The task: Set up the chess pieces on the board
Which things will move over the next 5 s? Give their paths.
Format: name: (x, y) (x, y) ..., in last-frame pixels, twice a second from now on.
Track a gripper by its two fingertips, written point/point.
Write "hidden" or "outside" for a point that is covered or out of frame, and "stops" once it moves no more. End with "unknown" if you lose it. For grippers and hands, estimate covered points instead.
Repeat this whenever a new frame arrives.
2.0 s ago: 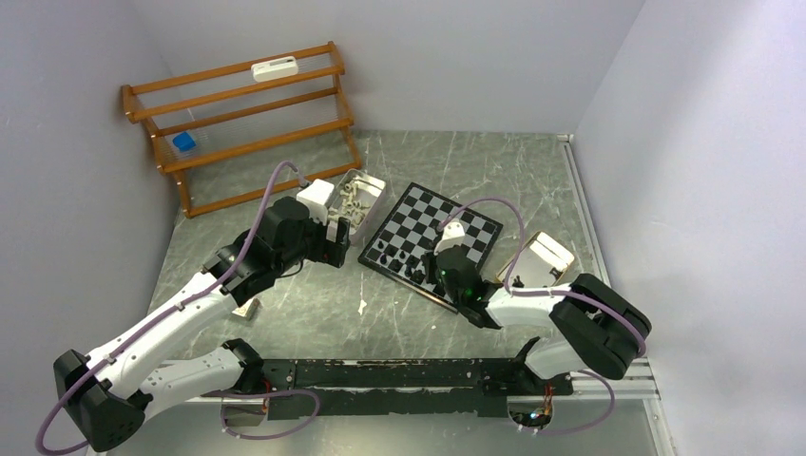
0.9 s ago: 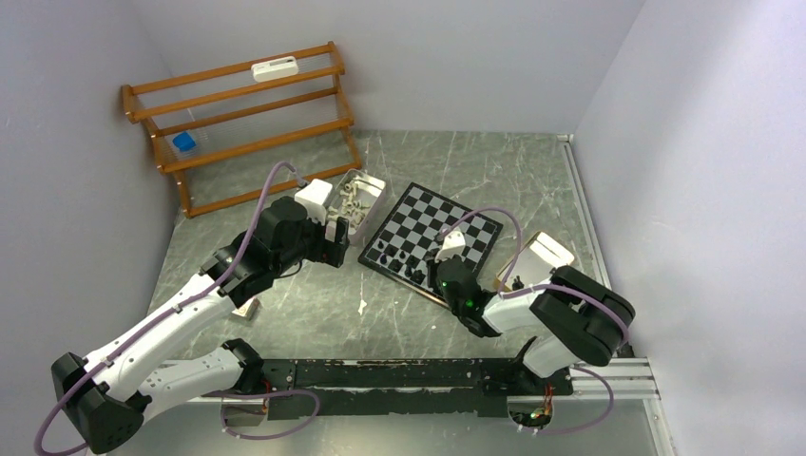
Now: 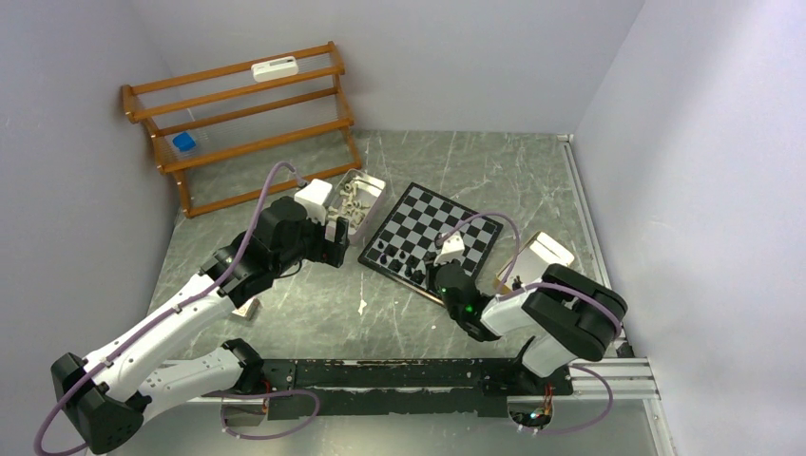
robot's right gripper: (425, 258)/(430, 257) (428, 254)/(433, 253) (440, 261)/(441, 260) (434, 268)/(435, 268) (431, 267)/(433, 267) (436, 263)/(437, 263) (432, 262)/(433, 262) (431, 262)/(432, 262) (442, 243)/(445, 243) (500, 208)/(526, 219) (548, 231)/(564, 242)

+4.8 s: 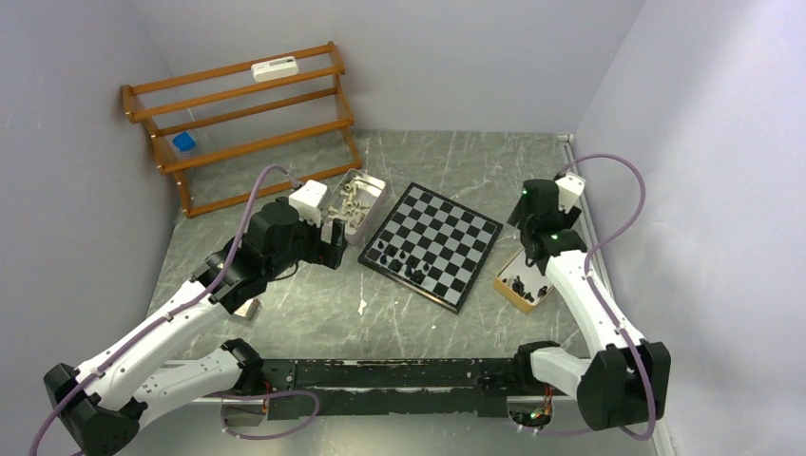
robot's right gripper: (525, 215)/(551, 229) (557, 246)/(569, 257) (554, 262)/(559, 268) (564, 240)/(572, 244) (557, 249)/(567, 247) (546, 258)/(554, 253) (541, 268)/(550, 262) (545, 267)/(553, 261) (549, 268)/(557, 263) stops

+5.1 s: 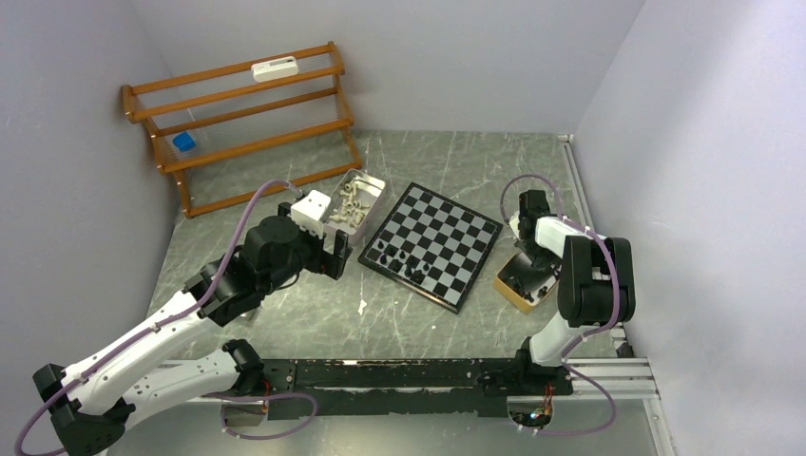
black chess piece: (554, 271) hidden hidden hidden hidden hidden hidden (373, 253) stops
robot's left gripper: (316, 229)/(351, 248) (315, 229)/(351, 248) (315, 229)/(351, 248) (308, 227)/(345, 244) (276, 219)/(319, 230) stops
robot's right gripper: (554, 268)/(556, 266) (556, 246)/(559, 245) (523, 203)/(526, 202) (441, 196)/(444, 195) (368, 232)/(370, 230) (362, 247)/(364, 245) (366, 250)/(367, 248) stops

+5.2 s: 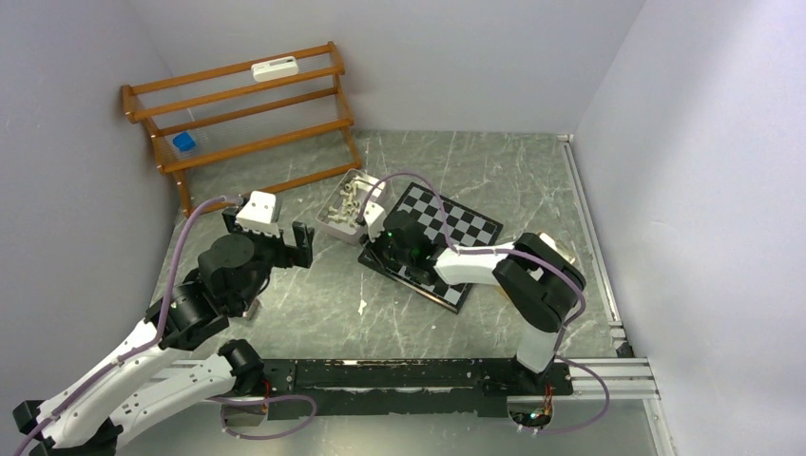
robot's left gripper: (271, 218)/(314, 228) (278, 219)/(320, 230) (313, 222)/(349, 234) (324, 232)/(355, 245) (323, 232)/(355, 245) (323, 238)/(355, 253) (320, 237)/(353, 250) stops
robot's right gripper: (365, 251)/(371, 244) (369, 220)/(379, 214) (427, 208)/(460, 211) (513, 232)/(544, 254) (540, 269)/(548, 277) (519, 265)/(523, 271) (519, 271)/(523, 277) (518, 274)/(522, 279) (520, 267)/(526, 274) (515, 273)/(522, 279) (514, 277)/(517, 279)

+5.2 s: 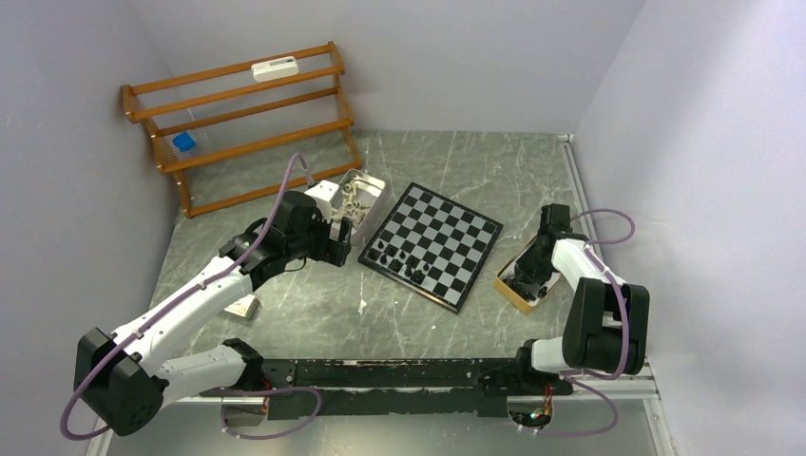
robot's right gripper: (518, 276)/(519, 278) (530, 263)/(532, 265) (513, 262)/(513, 262) (506, 286)/(506, 286) (528, 270)/(529, 271) (531, 265)/(537, 269) (522, 265)/(529, 269) (518, 270)/(528, 275) (518, 273)/(528, 278) (525, 274)/(528, 275) (530, 274)/(531, 274)

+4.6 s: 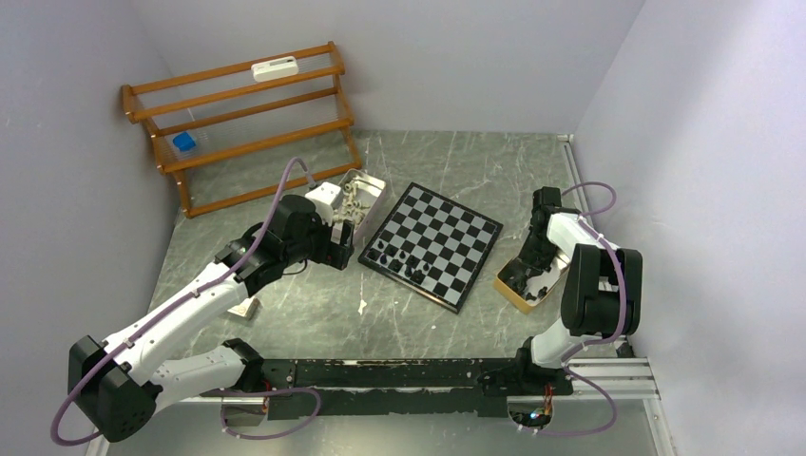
robot's right gripper: (526, 274)/(529, 275) (533, 272)/(533, 272) (529, 268)/(541, 276) (532, 283)/(543, 292) (531, 285)/(541, 293) (532, 280)/(536, 284) (537, 264)/(546, 271) (538, 276)/(545, 281) (534, 271)/(541, 275) (541, 272)/(550, 278) (539, 282)/(545, 287)

